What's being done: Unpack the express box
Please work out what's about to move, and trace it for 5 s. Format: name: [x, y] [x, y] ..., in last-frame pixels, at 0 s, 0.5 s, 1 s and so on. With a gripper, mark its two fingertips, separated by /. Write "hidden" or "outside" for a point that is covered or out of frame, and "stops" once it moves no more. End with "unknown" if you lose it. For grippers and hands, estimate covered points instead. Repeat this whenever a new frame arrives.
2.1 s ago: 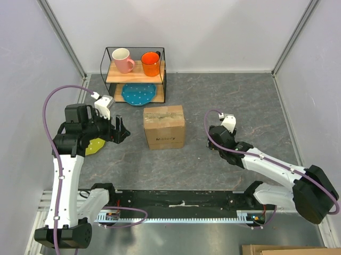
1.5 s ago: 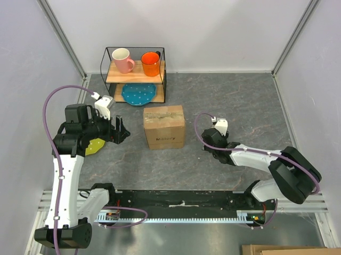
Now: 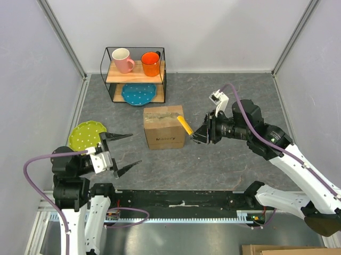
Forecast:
yellow utility knife: [186, 126] [173, 133] [162, 137] [151, 138] [150, 140] [155, 133] [164, 110] [166, 120] [165, 129] [168, 130] [169, 131]
robot's left gripper: [133, 134]/[141, 158] [139, 128]/[143, 150] [147, 121]/[150, 142] [150, 129]/[150, 140] [149, 139]/[149, 139] [151, 139]/[151, 139] [159, 123]/[159, 123] [163, 135]/[163, 135] [162, 141]/[162, 141] [163, 136]/[161, 142] [162, 131]/[160, 141]
robot's right gripper: [191, 136]/[194, 134] [181, 145]/[184, 144] [164, 142]/[168, 142] [156, 143]/[159, 143] [155, 141]/[160, 140] [167, 128]/[177, 113] [175, 140]/[186, 125] [162, 132]/[170, 117] [155, 128]/[158, 120] [161, 129]/[164, 122] [165, 127]/[169, 120]

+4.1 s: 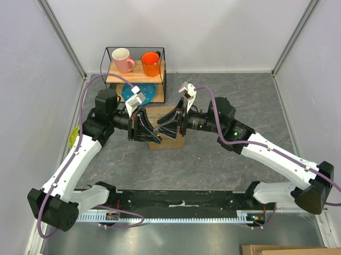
yellow utility knife: [165, 131] [170, 130] [168, 131] [164, 133] [160, 133] [162, 129] [164, 125] [165, 120] stops
robot's left gripper: [161, 141]/[161, 141] [163, 134]/[161, 141] [162, 131]/[160, 142] [163, 134]/[157, 149] [162, 137]/[159, 145] [161, 142]/[161, 142] [159, 141]/[159, 141] [162, 136]/[162, 136] [162, 138]/[162, 138] stops
robot's right gripper: [155, 128]/[158, 121] [164, 127]/[168, 120] [162, 128]/[165, 122] [158, 131]/[160, 124] [151, 131]/[152, 125] [153, 131]/[159, 117] [166, 133]/[171, 118] [159, 131]/[162, 120] [155, 126]/[157, 119] [155, 124]/[155, 122] [155, 127]/[156, 123]

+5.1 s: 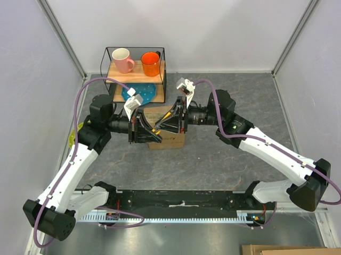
taped cardboard box: [164, 127] [164, 127] [164, 127] [164, 127] [164, 127] [165, 131] [167, 138] stops
robot's left gripper: [162, 140]/[162, 140] [156, 120]/[158, 131] [137, 125]/[148, 133] [143, 129]/[152, 137] [143, 130]/[151, 140] [142, 125]/[150, 134] [146, 125]/[153, 134] [143, 113]/[149, 126] [147, 108]/[153, 117] [149, 111]/[153, 117] [152, 114]/[154, 118]
robot's right gripper: [155, 126]/[155, 124] [165, 121]/[166, 119] [185, 96]/[188, 95] [190, 89]/[192, 88] [178, 92]/[180, 91] [180, 107]/[182, 106] [181, 124]/[183, 123] [187, 108]/[190, 107] [182, 92]/[184, 91] [160, 103]/[163, 101] [158, 106]/[160, 104]

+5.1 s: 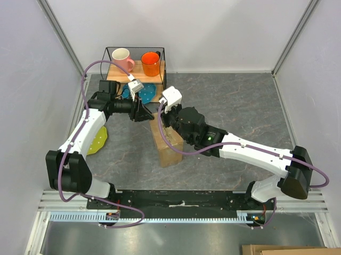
taped cardboard box: [167, 138] [167, 139] [167, 139] [168, 139] [170, 141] [171, 144] [171, 146] [170, 147] [169, 148] [170, 148] [171, 151]
robot's left gripper: [152, 114]/[154, 118] [152, 115]/[153, 119] [152, 115]/[154, 119] [152, 115]/[154, 119] [157, 116]/[158, 119] [161, 119]/[162, 121] [166, 119]/[168, 121] [165, 118]/[167, 120] [161, 116]/[163, 118] [157, 120]/[159, 121] [155, 124]/[155, 124]
robot's right gripper: [158, 106]/[160, 104] [160, 110]/[162, 108] [160, 111]/[162, 109] [159, 111]/[161, 109] [163, 113]/[165, 112] [167, 117]/[170, 116] [170, 125]/[173, 124] [170, 128]/[173, 128] [168, 132]/[171, 132] [168, 137]/[171, 137] [176, 144]/[179, 143]

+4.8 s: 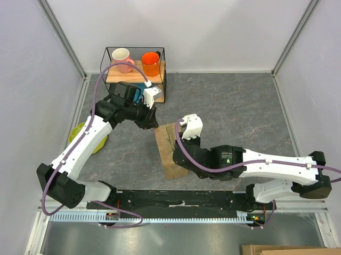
taped cardboard box: [172, 151] [170, 152] [170, 154] [170, 156] [171, 157] [172, 157] [173, 158] [172, 163] [169, 166] stops
robot's left gripper: [156, 124]/[158, 125] [159, 115]/[161, 117] [169, 126]/[169, 130] [176, 133]/[175, 137] [184, 135]/[183, 137] [181, 131]/[181, 131] [180, 130]/[180, 130] [177, 132]/[177, 133] [170, 121]/[172, 127] [156, 118]/[160, 128] [152, 139]/[155, 149]
robot's right gripper: [176, 143]/[179, 142] [173, 145]/[176, 144] [169, 147]/[172, 145] [170, 147]/[172, 145] [172, 146]/[175, 145] [175, 145]/[178, 144] [181, 148]/[184, 147] [180, 155]/[183, 153] [178, 161]/[181, 159] [169, 164]/[171, 162] [168, 158]/[170, 156]

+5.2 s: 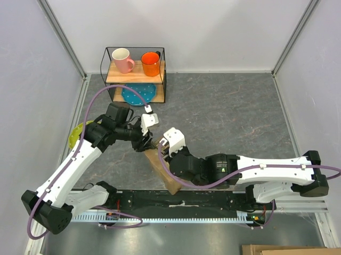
taped cardboard box: [167, 165] [164, 153] [164, 146] [162, 141] [163, 139] [168, 144] [170, 145] [172, 146] stops
yellow utility knife: hidden hidden hidden [172, 151] [178, 154] [185, 152] [181, 156] [177, 160] [174, 166] [173, 157] [173, 155]
robot's left gripper: [153, 137]/[155, 146] [155, 121]/[156, 124] [155, 120]/[156, 122] [150, 113]/[151, 115] [146, 115]/[146, 115] [151, 118]/[153, 121] [157, 116]/[161, 131] [171, 137]/[168, 151] [169, 135]/[164, 149] [169, 142]/[162, 157] [166, 153]/[166, 154]
robot's right gripper: [167, 156]/[169, 154] [166, 145]/[168, 143] [168, 145]/[171, 143] [173, 156]/[176, 154] [179, 165]/[181, 163] [195, 160]/[197, 159] [190, 164]/[192, 162] [179, 168]/[181, 166] [179, 173]/[180, 171] [178, 163]/[179, 161] [177, 162]/[178, 159]

